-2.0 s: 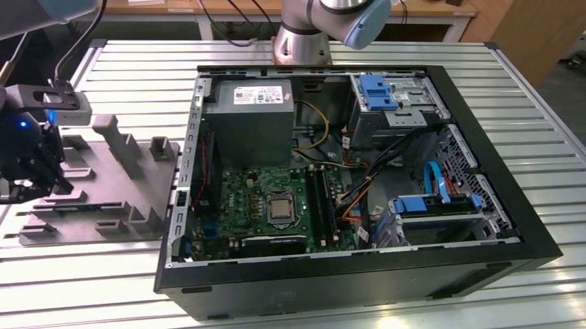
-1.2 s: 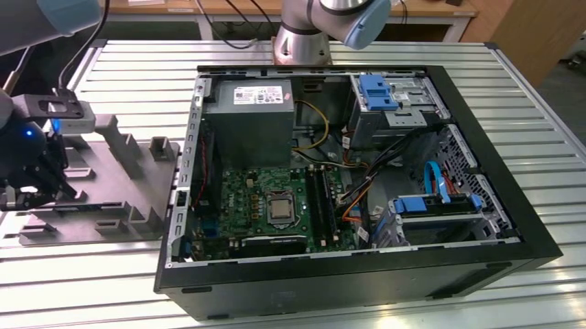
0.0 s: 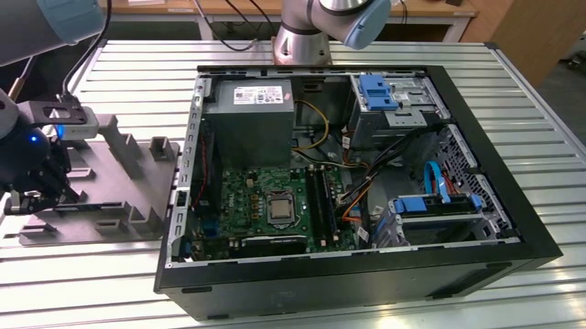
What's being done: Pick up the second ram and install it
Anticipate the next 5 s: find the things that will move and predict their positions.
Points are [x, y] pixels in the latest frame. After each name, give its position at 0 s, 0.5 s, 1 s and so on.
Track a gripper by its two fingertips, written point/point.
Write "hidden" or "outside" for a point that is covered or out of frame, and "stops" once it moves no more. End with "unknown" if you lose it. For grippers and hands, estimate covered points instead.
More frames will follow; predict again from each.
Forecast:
gripper: [78, 211]/[78, 211] [79, 212]/[79, 212] [79, 212]/[79, 213] [79, 212]/[79, 213] [81, 207]/[77, 218] [82, 206]/[77, 221] [83, 208]/[79, 223] stops

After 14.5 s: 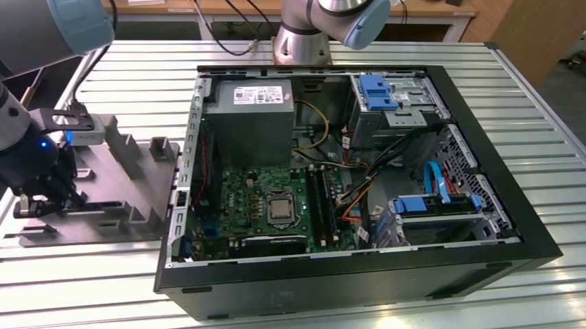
RAM stick: [78, 207] [78, 207] [77, 207] [77, 207] [72, 201] [67, 195] [62, 189] [55, 182] [47, 174] [38, 165] [28, 157]
gripper: [83, 215]/[83, 216] [83, 215]/[83, 216] [83, 215]/[83, 216] [82, 214]/[82, 215] [78, 211]/[78, 212] [72, 206]/[72, 206] [65, 199]/[64, 200] [56, 192]/[56, 193] [46, 184]/[46, 184] [36, 175]/[36, 176] [28, 168]/[27, 169]

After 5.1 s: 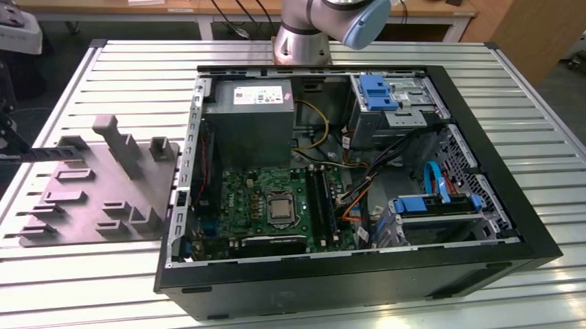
RAM stick: [26, 155] [16, 145] [6, 135] [0, 127] [0, 120] [0, 118] [0, 114] [0, 109] [0, 105] [3, 104] [6, 103]
gripper: [26, 166]/[25, 167] [14, 156]/[14, 157] [4, 147]/[3, 148] outside outside outside outside outside outside outside outside

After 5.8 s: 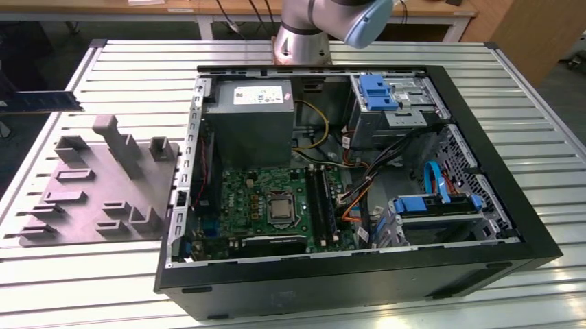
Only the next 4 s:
RAM stick: [11, 102] [31, 102] [51, 101] [71, 101] [91, 101] [111, 101] [132, 100] [152, 99] [171, 99]
gripper: [11, 115]/[10, 116] [31, 114]/[30, 115] [52, 113]/[52, 114] [72, 112]/[72, 113] [93, 111]/[92, 112] [113, 110]/[113, 111] [134, 109]/[134, 110] [154, 108]/[154, 109] [173, 107]/[172, 108]

